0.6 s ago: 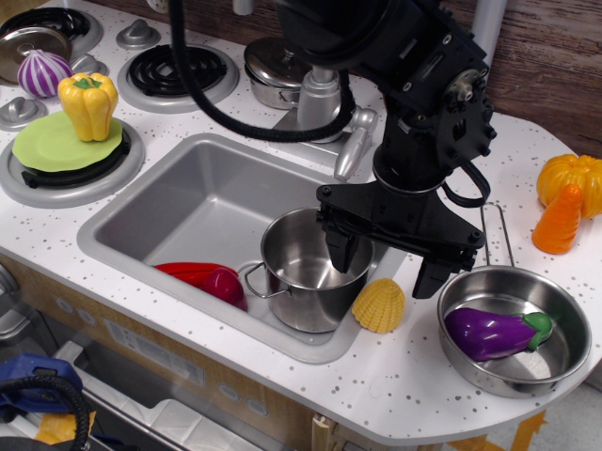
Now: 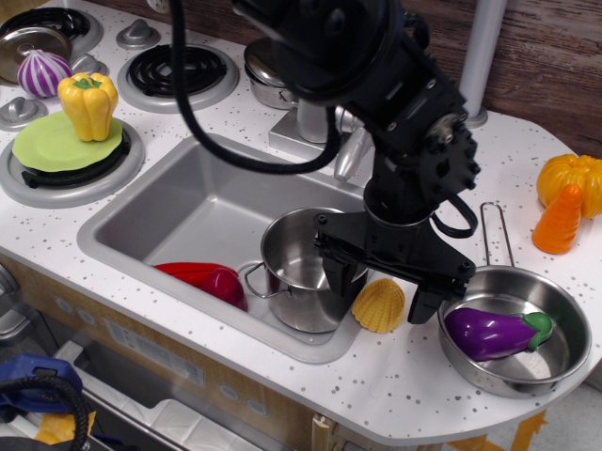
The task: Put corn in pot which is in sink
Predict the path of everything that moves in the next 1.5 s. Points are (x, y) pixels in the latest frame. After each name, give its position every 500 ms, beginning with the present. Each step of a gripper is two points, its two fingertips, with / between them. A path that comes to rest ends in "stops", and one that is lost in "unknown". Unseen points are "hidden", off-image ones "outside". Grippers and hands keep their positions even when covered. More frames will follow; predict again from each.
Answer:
yellow toy corn: (379, 305) (374, 300) (347, 271) (326, 248)
black robot gripper: (339, 294)/(417, 321) (331, 289)/(402, 316) (314, 265)/(373, 292) (300, 246)/(350, 272)

